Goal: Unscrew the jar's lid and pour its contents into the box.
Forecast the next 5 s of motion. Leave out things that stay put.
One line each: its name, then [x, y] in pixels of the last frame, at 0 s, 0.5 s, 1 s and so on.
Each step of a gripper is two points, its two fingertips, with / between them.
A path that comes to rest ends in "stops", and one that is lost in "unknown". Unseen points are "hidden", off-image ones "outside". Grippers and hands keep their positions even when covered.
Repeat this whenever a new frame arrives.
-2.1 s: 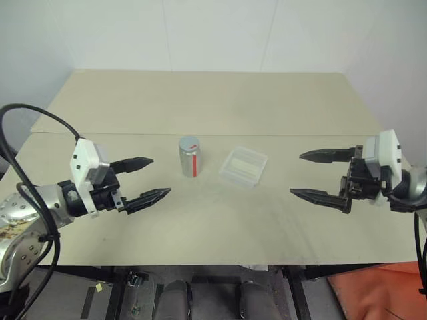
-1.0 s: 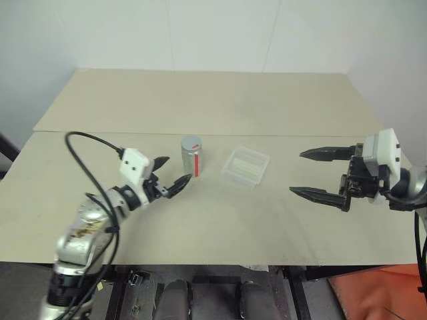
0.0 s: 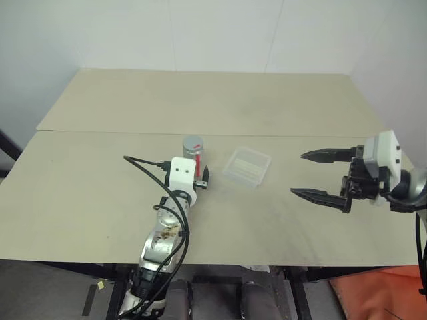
silver jar with red stripe: [193, 158] [193, 158] [195, 157] [189, 154] [171, 148] [174, 159] [185, 161] [193, 159] [194, 161] [197, 167] [202, 177]
grey lid with red arrow: [193, 143] [193, 143] [194, 142] [188, 140] [167, 132] [170, 140] [182, 142] [192, 140] [193, 142] [196, 149] [201, 159]
left gripper: [179, 161]/[207, 165] [182, 159]/[211, 161] [183, 157]/[210, 159] [180, 153]/[201, 155] [165, 147]/[186, 152] [172, 154]/[186, 170] [184, 154]/[193, 176] [192, 151]/[200, 175] [193, 152]/[201, 177] [195, 157]/[202, 183] [197, 164]/[202, 196]
right gripper: [300, 157]/[290, 189] [300, 155]/[290, 189] [303, 157]/[293, 191] [305, 158]/[294, 193] [303, 158]/[293, 193] [282, 141]/[273, 179] [236, 120]/[224, 155] [201, 120]/[185, 150] [194, 125]/[178, 151] [192, 134]/[185, 158] [187, 149]/[192, 181]

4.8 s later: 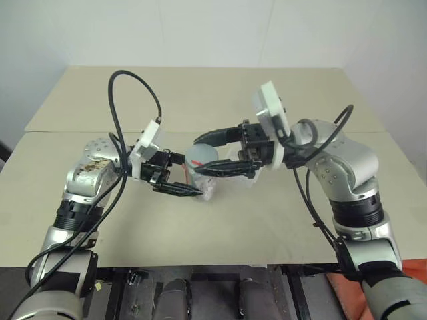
silver jar with red stripe: [202, 175] [202, 181] [185, 169] [187, 162] [188, 162] [188, 161] [189, 159] [190, 159] [191, 159] [188, 157] [187, 158]
grey lid with red arrow: [202, 157] [201, 163] [183, 151] [187, 144] [187, 143] [188, 143] [188, 141] stops
left gripper: [199, 163]/[204, 193] [194, 165]/[201, 199] [183, 160]/[191, 185] [188, 155]/[197, 176] [188, 155]/[196, 176] [187, 154]/[196, 175] [187, 153]/[196, 174] [189, 151]/[199, 173] [190, 152]/[199, 173] [187, 151]/[197, 171] [186, 152]/[195, 171]
right gripper: [193, 141]/[193, 170] [177, 159]/[190, 197] [209, 131]/[206, 163] [189, 117]/[169, 145] [197, 120]/[178, 148] [206, 123]/[187, 150] [209, 122]/[190, 151] [188, 123]/[168, 149] [193, 124]/[173, 149] [206, 123]/[185, 148] [209, 124]/[189, 149]

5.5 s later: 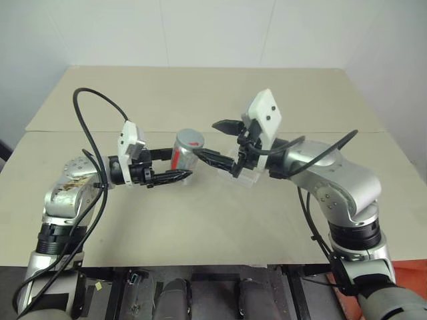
left gripper: [185, 153]/[193, 172] [186, 154]/[195, 174] [187, 154]/[197, 174] [187, 153]/[197, 171] [191, 151]/[200, 169] [193, 151]/[202, 170] [193, 151]/[202, 170] [191, 151]/[200, 169] [190, 152]/[200, 172] stops
right gripper: [211, 125]/[192, 151] [221, 125]/[202, 148] [223, 121]/[203, 143] [223, 121]/[204, 145] [202, 117]/[183, 145] [195, 117]/[175, 141] [206, 121]/[185, 145] [218, 119]/[197, 142] [225, 117]/[205, 138] [220, 112]/[200, 132] [212, 110]/[190, 132]

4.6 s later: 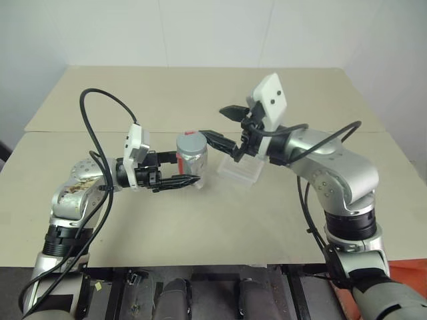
silver jar with red stripe: [192, 162] [191, 157] [190, 152] stops
grey lid with red arrow: [191, 143] [191, 138] [190, 132] [190, 131] [191, 131] [191, 131] stops
left gripper: [191, 157]/[201, 178] [190, 152]/[200, 173] [189, 147]/[199, 166] stops
right gripper: [219, 111]/[199, 131] [209, 110]/[188, 133] [198, 109]/[176, 135] [195, 111]/[172, 134] [204, 116]/[181, 140] [212, 118]/[190, 142] [221, 119]/[200, 142] [230, 120]/[209, 143] [217, 119]/[198, 141] [196, 118]/[176, 139] [187, 121]/[172, 138]

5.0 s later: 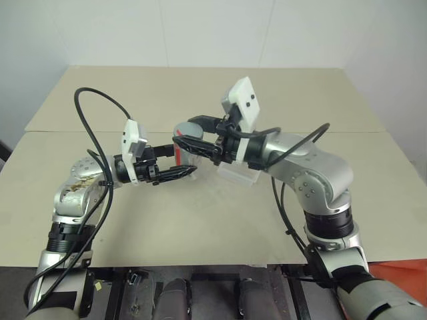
silver jar with red stripe: [188, 153] [190, 157] [191, 163] [189, 168] [188, 171] [190, 177] [197, 206] [190, 157] [188, 123] [190, 120] [204, 123]
grey lid with red arrow: [188, 133] [190, 136] [190, 143] [188, 147] [188, 150] [191, 155] [216, 127] [260, 122] [291, 153] [292, 166] [293, 167]
left gripper: [187, 149]/[197, 167] [190, 151]/[199, 171] [190, 157]/[201, 179] [186, 161]/[196, 186] [185, 163]/[195, 189] [187, 169]/[195, 195] [197, 197]/[199, 225] [188, 153]/[198, 175] [186, 120]/[201, 137] [189, 115]/[202, 132] [204, 113]/[213, 128]
right gripper: [187, 121]/[172, 138] [187, 125]/[174, 143] [184, 130]/[175, 153] [179, 133]/[176, 159] [177, 135]/[177, 163] [179, 141]/[182, 169] [203, 111]/[208, 140] [259, 111]/[247, 128] [295, 147]/[279, 153] [296, 150]/[277, 160] [290, 138]/[272, 158]

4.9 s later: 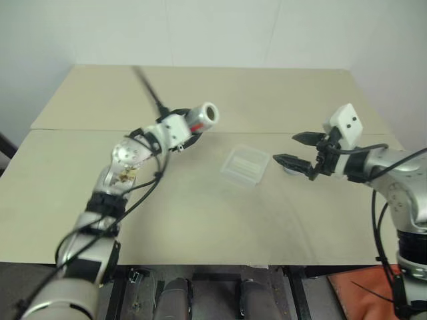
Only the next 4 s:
silver jar with red stripe: [195, 121] [240, 129] [240, 128] [208, 104] [181, 111] [189, 140] [193, 146] [192, 146] [190, 147]
left gripper: [195, 111]/[204, 129] [243, 119]/[251, 122] [244, 120]/[252, 121] [209, 99]/[208, 94] [173, 109]/[195, 117] [183, 139]/[202, 143] [186, 143]/[207, 152] [173, 153]/[195, 166] [142, 145]/[161, 171]
right gripper: [292, 137]/[272, 157] [284, 143]/[269, 165] [286, 151]/[272, 173] [285, 150]/[272, 173] [282, 153]/[269, 175] [279, 153]/[267, 177] [278, 155]/[266, 181] [278, 159]/[266, 185] [283, 161]/[272, 187]

